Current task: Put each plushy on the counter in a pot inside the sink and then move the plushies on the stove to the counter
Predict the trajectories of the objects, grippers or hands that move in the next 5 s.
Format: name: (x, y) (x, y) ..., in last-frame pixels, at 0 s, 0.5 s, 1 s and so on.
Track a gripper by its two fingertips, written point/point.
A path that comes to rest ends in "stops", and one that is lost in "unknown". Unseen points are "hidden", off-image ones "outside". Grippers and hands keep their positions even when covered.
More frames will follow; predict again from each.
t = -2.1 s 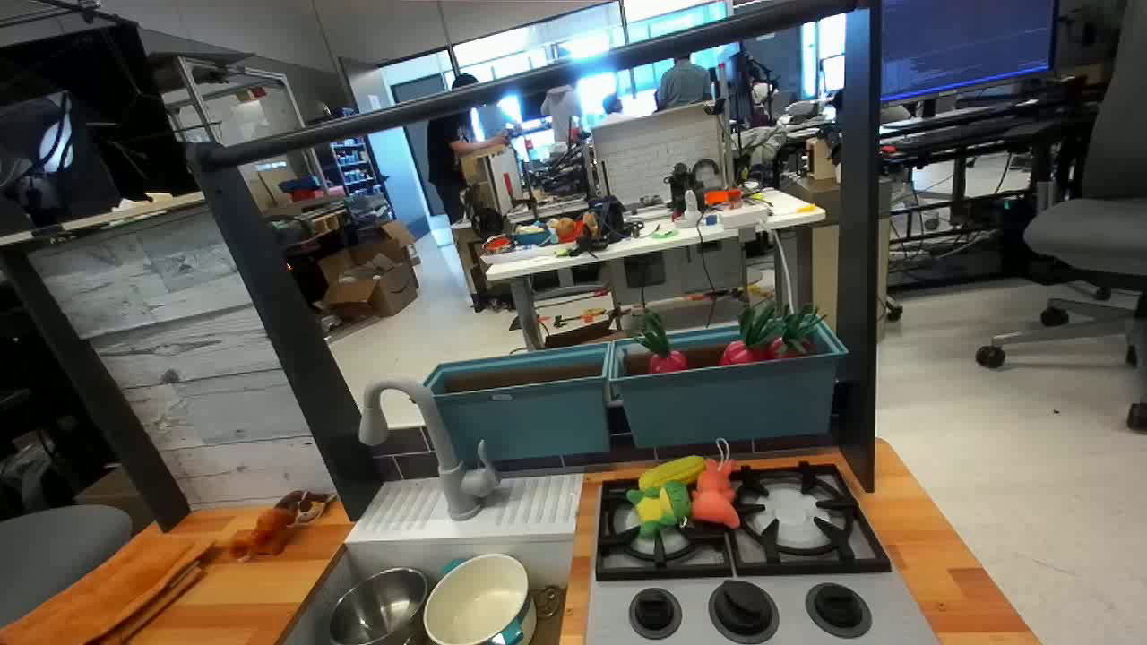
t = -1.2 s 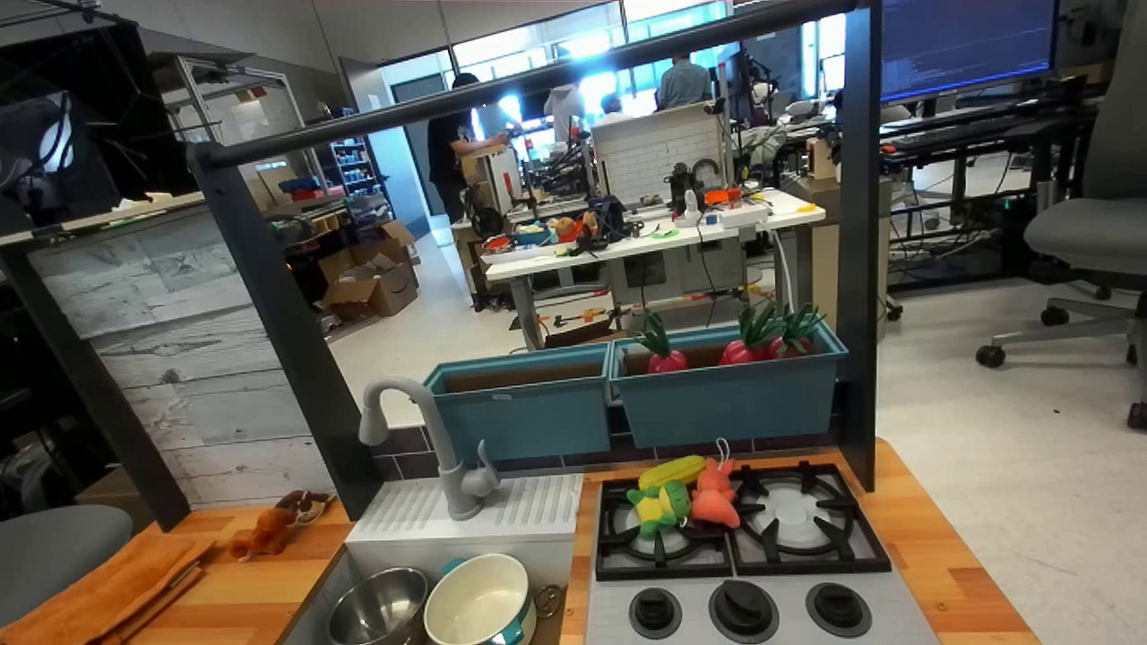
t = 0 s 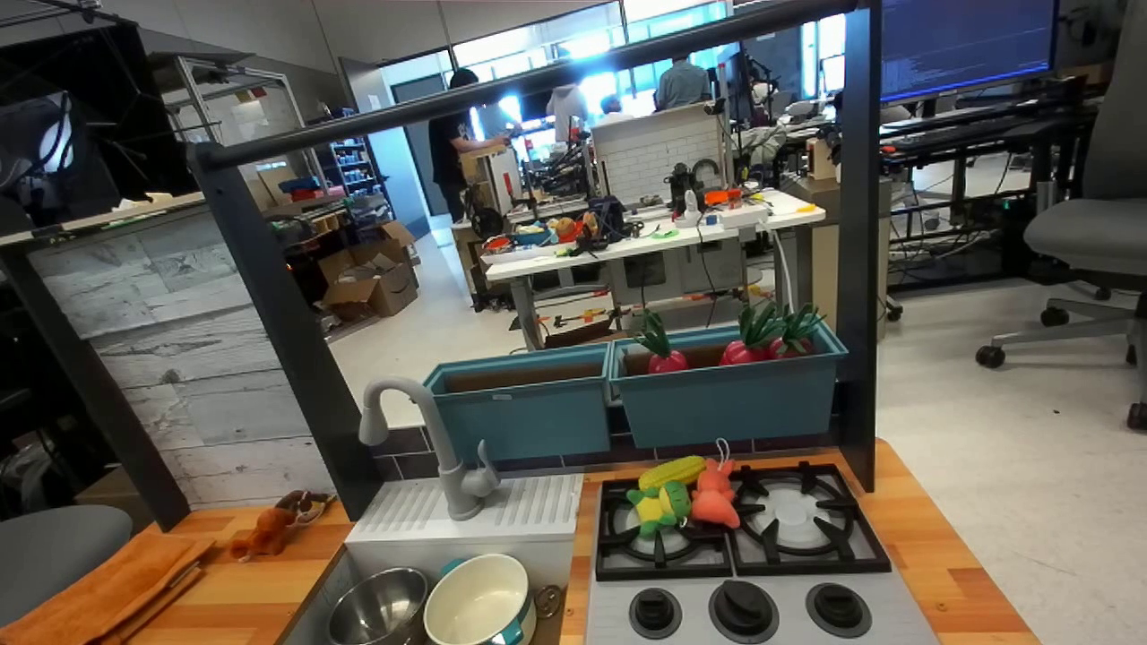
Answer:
gripper: outside outside outside (29, 260)/outside (136, 397)/(105, 376) (188, 444)/(167, 425) (182, 455)/(170, 430) (224, 506)/(220, 467) (258, 538)/(244, 503) (275, 539)/(253, 518) (316, 511)/(279, 506)

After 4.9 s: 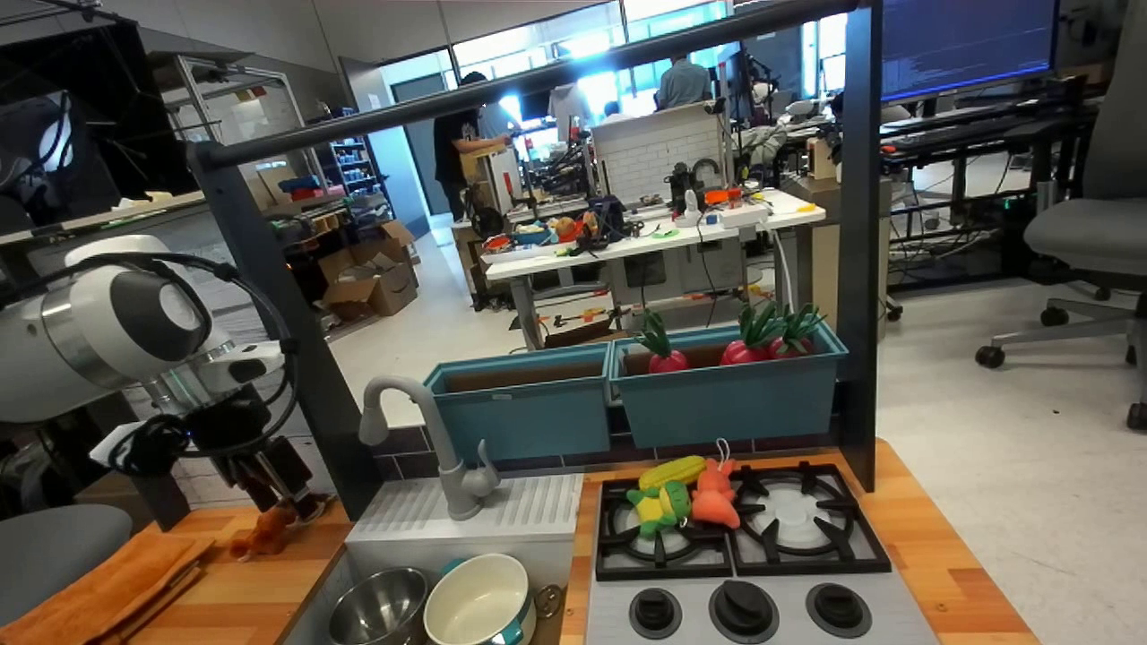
orange-brown plush animal: (263, 534) (263, 534) (263, 534) (261, 533) (275, 517) (303, 512) (346, 572) (377, 612) (385, 611) stops
gripper: (310, 513)/(274, 507) (313, 505)/(276, 495) (291, 527)/(253, 506) (286, 538)/(265, 523) (265, 526)/(260, 523) (319, 508)/(316, 504) (349, 553)/(347, 547) (350, 542)/(338, 515) (316, 500)/(288, 468) (327, 518)/(288, 496) (319, 497)/(270, 485)

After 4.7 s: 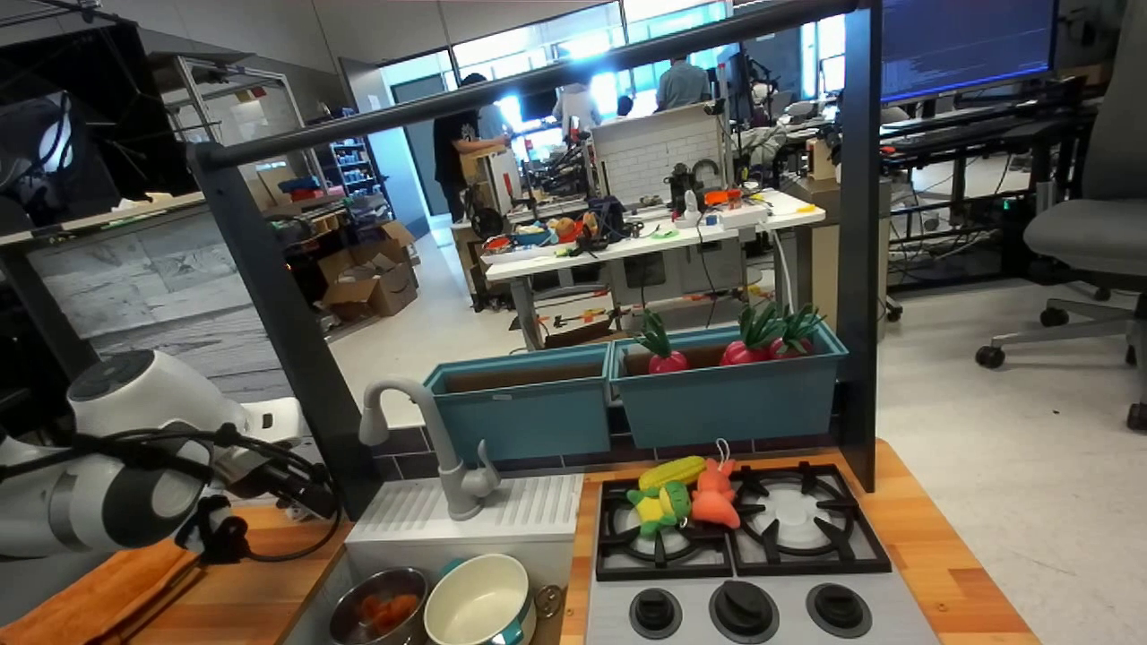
dark brown plush dog: (303, 507) (290, 512) (279, 516) (276, 516) (272, 516) (271, 516) (271, 516) (273, 514) (275, 510) (289, 507) (310, 505)
gripper: (330, 511)/(287, 493) (316, 498)/(267, 486) (302, 500)/(262, 484) (282, 495)/(269, 489) (266, 475)/(265, 475) (301, 486)/(281, 473) (288, 542)/(251, 526) (298, 529)/(254, 519) (285, 518)/(266, 513) (269, 520)/(261, 517) (307, 519)/(302, 514)

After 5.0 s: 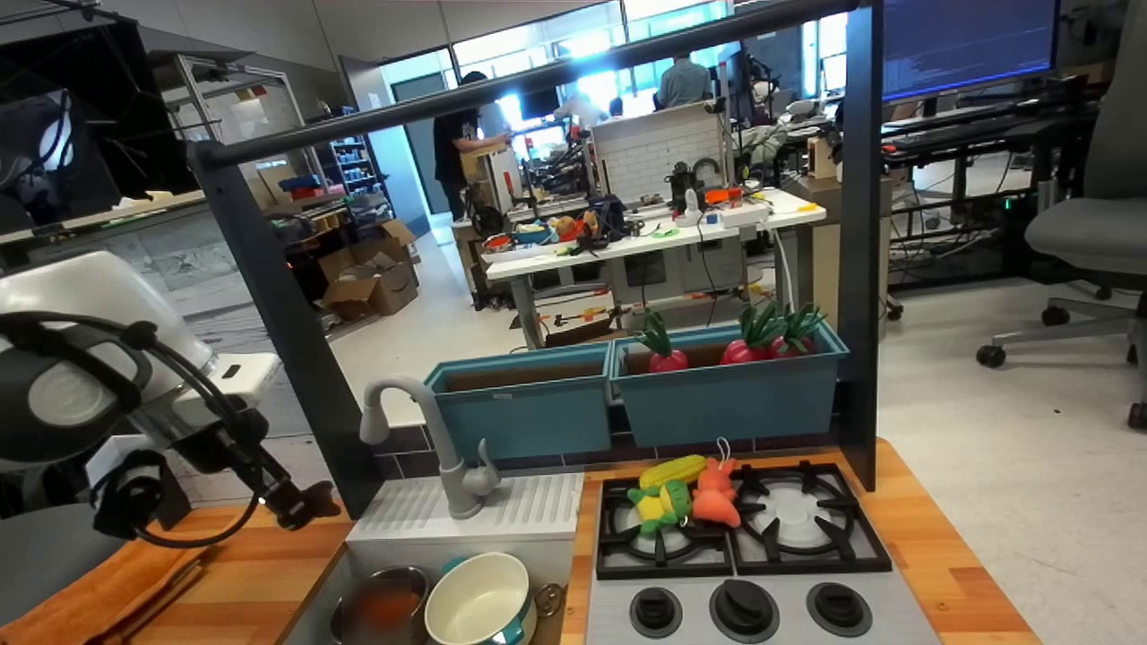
dark brown plush dog: (310, 505) (420, 540) (467, 572) (482, 600) stops
gripper: (307, 519)/(302, 514) (432, 546)/(430, 537) (457, 572)/(456, 548) (410, 569)/(409, 532) (439, 520)/(423, 507) (498, 516)/(480, 497) (649, 510)/(616, 471) (665, 492)/(636, 452) (679, 513)/(651, 473) (672, 501)/(654, 474) (633, 472)/(627, 465)

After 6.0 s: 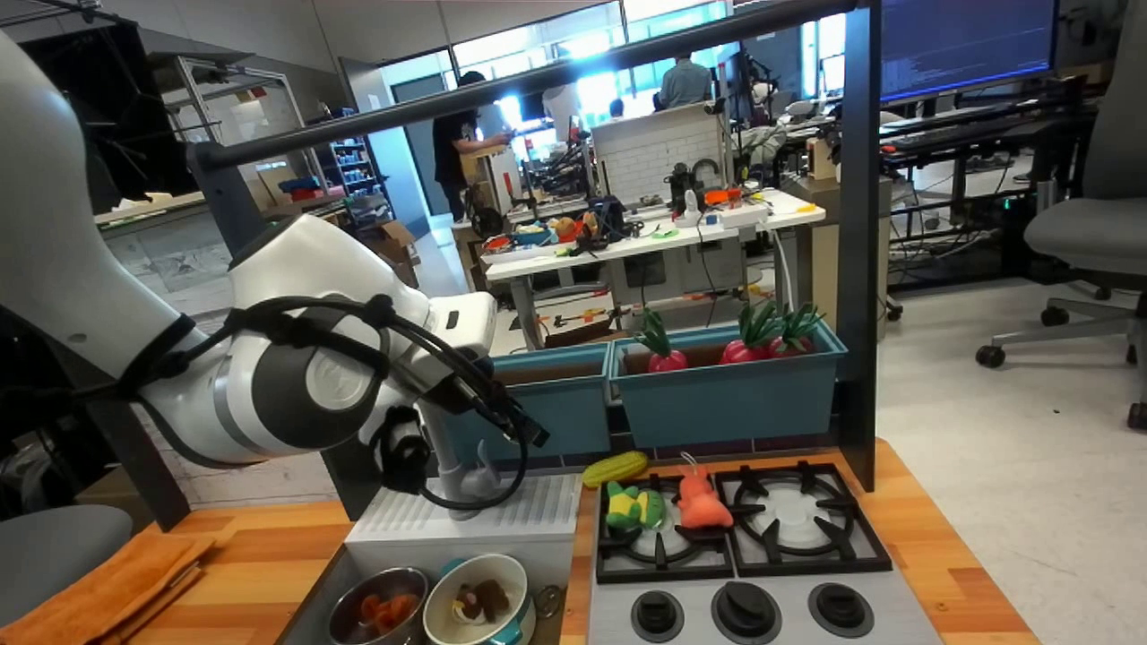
green plush turtle: (634, 507) (634, 507) (636, 508) (637, 506) (596, 490) (515, 504) (435, 553) (317, 501) (263, 478) (259, 491) (266, 513)
gripper: (543, 440)/(531, 430) (577, 475)/(548, 446) (640, 525)/(603, 481) (633, 516)/(617, 497) (618, 498)/(614, 493) (474, 494)/(470, 491) (431, 559)/(427, 555) (314, 509)/(309, 506) (245, 478)/(238, 475) (278, 496)/(246, 476) (362, 479)/(318, 453)

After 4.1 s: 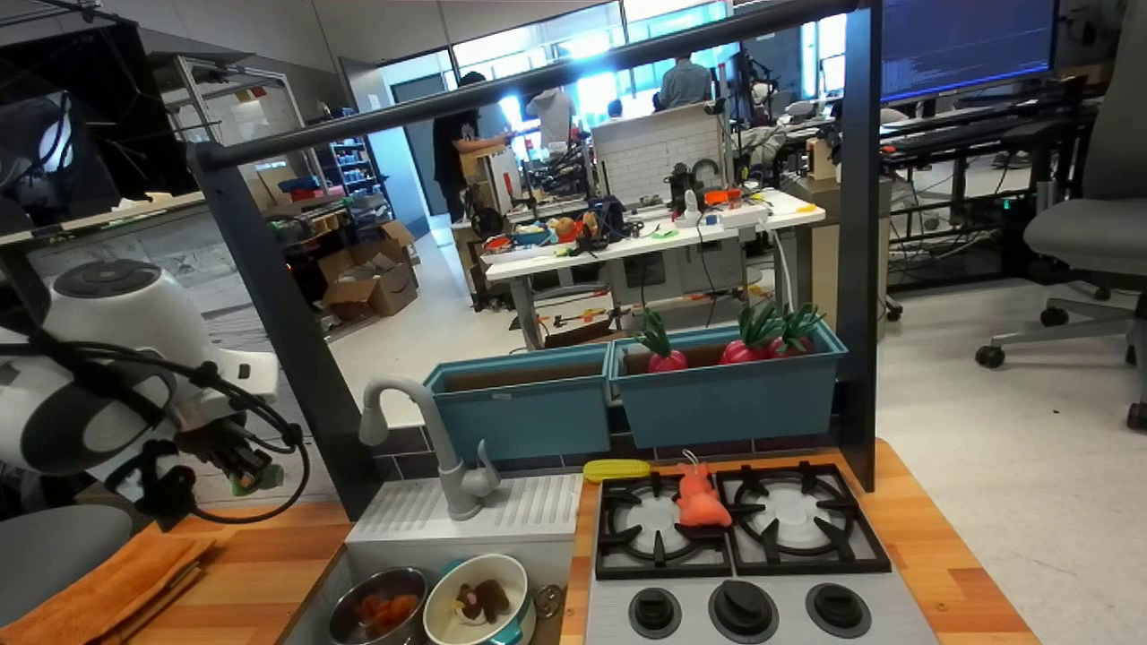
green plush turtle: (255, 475) (261, 497) (267, 516) stops
pink plush bunny: (701, 500) (701, 500) (701, 500) (701, 500) (701, 500) (701, 500) (701, 500) (701, 500) (701, 500) (687, 499) (645, 498)
gripper: (254, 485)/(241, 478) (293, 494)/(255, 470) (396, 467)/(354, 442) (590, 473)/(543, 440) (687, 530)/(654, 478) (715, 561)/(671, 513) (755, 524)/(676, 502) (734, 493)/(646, 489) (741, 494)/(661, 489) (743, 505)/(686, 500) (714, 498)/(698, 496)

